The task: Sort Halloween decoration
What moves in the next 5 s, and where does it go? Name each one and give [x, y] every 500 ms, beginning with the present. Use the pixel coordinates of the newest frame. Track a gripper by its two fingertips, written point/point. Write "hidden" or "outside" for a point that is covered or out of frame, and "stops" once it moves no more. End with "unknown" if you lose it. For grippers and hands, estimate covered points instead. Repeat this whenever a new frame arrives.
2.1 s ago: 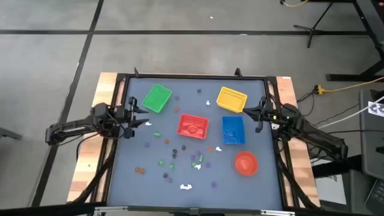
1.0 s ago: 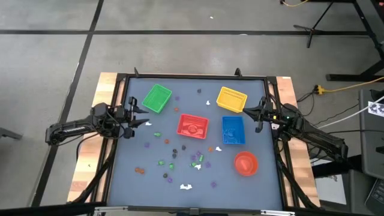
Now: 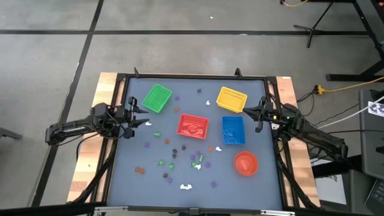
robot's right gripper: [243, 110]/[243, 110] [244, 106]/[245, 103] [249, 106]/[249, 98] [250, 105]/[250, 96] [232, 89]/[236, 82] [209, 91]/[213, 84] [205, 95]/[209, 89] [206, 101]/[209, 95] [207, 105]/[210, 99] stops

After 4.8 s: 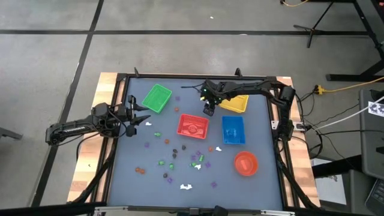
robot's right gripper: [207, 107]/[210, 101] [207, 108]/[210, 101] [207, 107]/[210, 102] [207, 106]/[209, 103] [207, 106]/[208, 104] [206, 104]/[207, 102] [203, 98]/[203, 96] [210, 99]/[211, 97] [223, 96]/[224, 94] [236, 105]/[237, 103] [236, 107]/[237, 105]

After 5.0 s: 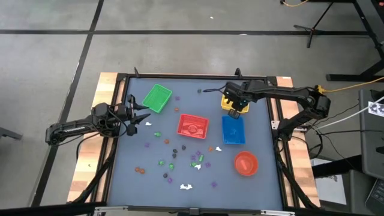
robot's left gripper: [150, 109]/[150, 114] [150, 109]/[150, 114] [150, 108]/[150, 114] [149, 102]/[149, 107] [163, 93]/[165, 97] [185, 83]/[187, 87] [194, 73]/[197, 76] [194, 74]/[198, 77] [196, 81]/[199, 84] [203, 80]/[206, 83] [202, 77]/[204, 81]
robot's right gripper: [236, 107]/[237, 105] [234, 107]/[236, 104] [233, 108]/[237, 102] [233, 109]/[237, 102] [234, 109]/[237, 102] [235, 105]/[239, 97] [236, 104]/[239, 96] [235, 104]/[239, 97] [235, 104]/[239, 96] [235, 104]/[239, 96] [225, 96]/[229, 89]

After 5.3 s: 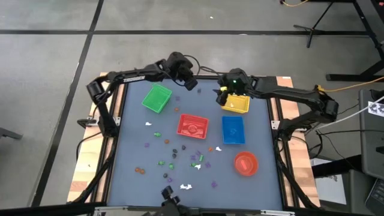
small black decoration: [199, 91] [199, 91] [199, 91] [199, 91] [199, 91] [199, 91] [199, 91] [200, 91] [201, 94] [195, 113] [192, 122]
robot's left gripper: [194, 74]/[197, 78] [184, 77]/[187, 81] [176, 93]/[179, 97] [179, 103]/[181, 107] stops
robot's right gripper: [213, 90]/[217, 83] [202, 88]/[206, 81] [199, 93]/[201, 86] [198, 91]/[199, 85] [198, 94]/[200, 87] [198, 93]/[200, 88] [199, 92]/[199, 89] [200, 92]/[200, 89] [199, 96]/[200, 93] [193, 117]/[192, 114] [192, 125]/[191, 122]

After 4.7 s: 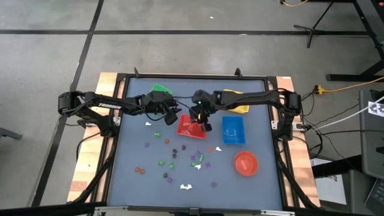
small black decoration: [193, 121] [192, 122] [191, 124] [188, 125] stops
robot's left gripper: [180, 106]/[182, 110] [180, 106]/[182, 110] [180, 106]/[182, 110] [180, 106]/[182, 110] [180, 106]/[182, 110] [181, 108]/[183, 113] [182, 117]/[183, 122] [182, 138]/[180, 143] [180, 144]/[178, 150] [178, 148]/[176, 154] [177, 148]/[176, 154]

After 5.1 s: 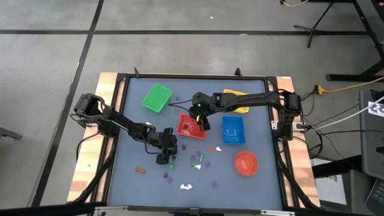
small black decoration: [175, 151] [175, 151] [175, 151] [176, 150] [176, 148] [186, 134] [189, 122] [190, 122] [192, 130] stops
robot's left gripper: [177, 148]/[176, 154] [177, 149]/[177, 152] [177, 149]/[177, 151] [177, 149]/[177, 151] [179, 147]/[178, 149] [189, 130]/[189, 133] [190, 121]/[190, 123] stops
robot's right gripper: [193, 121]/[191, 113] [193, 121]/[191, 113] [194, 121]/[192, 113] [212, 112]/[211, 104] [229, 115]/[229, 106] [231, 110]/[232, 101] [230, 110]/[230, 101] [229, 112]/[230, 104] [226, 126]/[224, 118] [225, 140]/[222, 131] [222, 156]/[220, 147]

